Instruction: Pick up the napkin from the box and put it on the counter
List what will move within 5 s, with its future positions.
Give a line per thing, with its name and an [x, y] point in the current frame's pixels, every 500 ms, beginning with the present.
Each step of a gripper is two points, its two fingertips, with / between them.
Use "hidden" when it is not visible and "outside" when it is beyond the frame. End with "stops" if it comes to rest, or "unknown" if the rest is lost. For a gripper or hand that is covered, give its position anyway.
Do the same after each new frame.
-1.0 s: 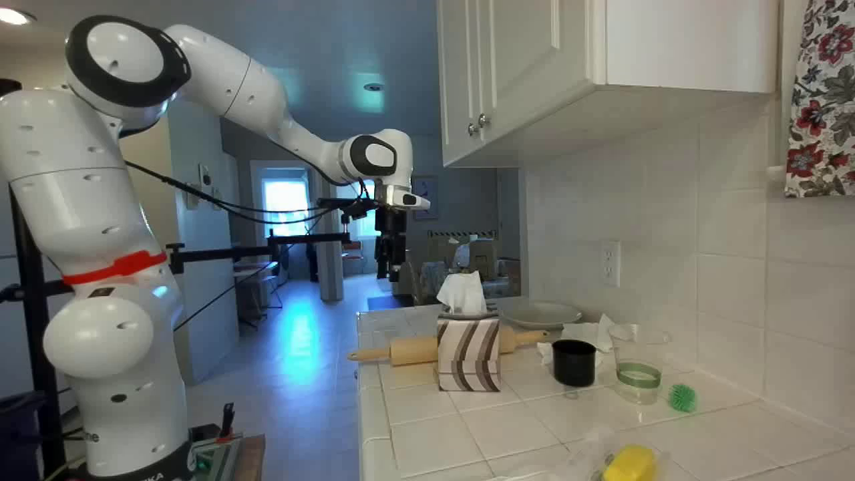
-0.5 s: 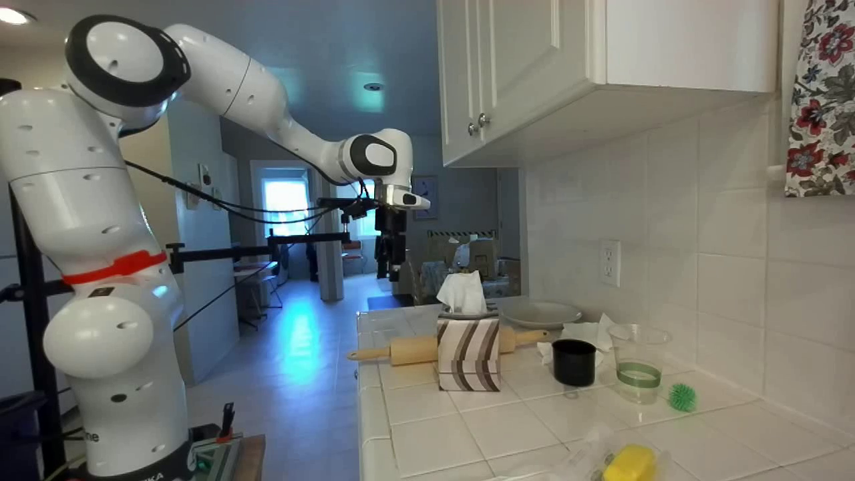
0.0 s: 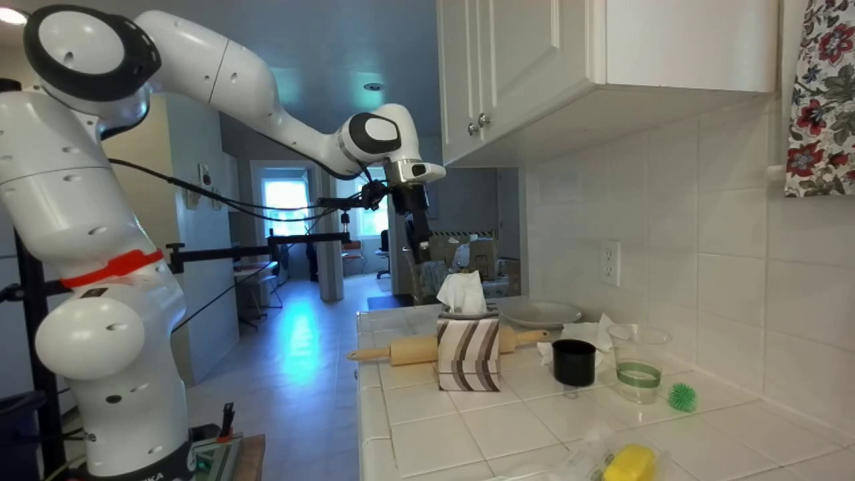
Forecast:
white napkin: [462, 294] [462, 294] [462, 295] [461, 294] [455, 290] [449, 285] [447, 275] [446, 265] [449, 257] stops
gripper: [426, 261]/[420, 264] [456, 253]/[448, 257] [469, 262]/[461, 264] [485, 282]/[477, 279] [463, 291]/[462, 290] [450, 269]/[450, 269] [451, 241]/[451, 241] [448, 223]/[448, 223] [452, 202]/[452, 202] [451, 193]/[451, 193] [448, 192]/[449, 192]

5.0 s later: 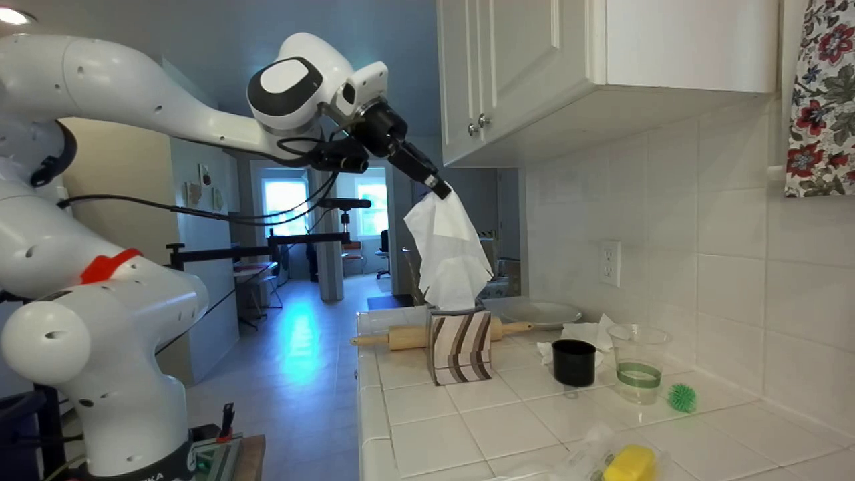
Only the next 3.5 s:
white napkin: [449, 251] [449, 252] [448, 254] [446, 262] [445, 276] [456, 312] [480, 374] [496, 416]
gripper: [448, 192]/[449, 192] [448, 199]/[449, 199] [448, 206]/[448, 205] [446, 209]/[447, 209] [445, 210]/[446, 209] [445, 214]/[450, 209] [430, 225]/[446, 206] [395, 238]/[422, 214]

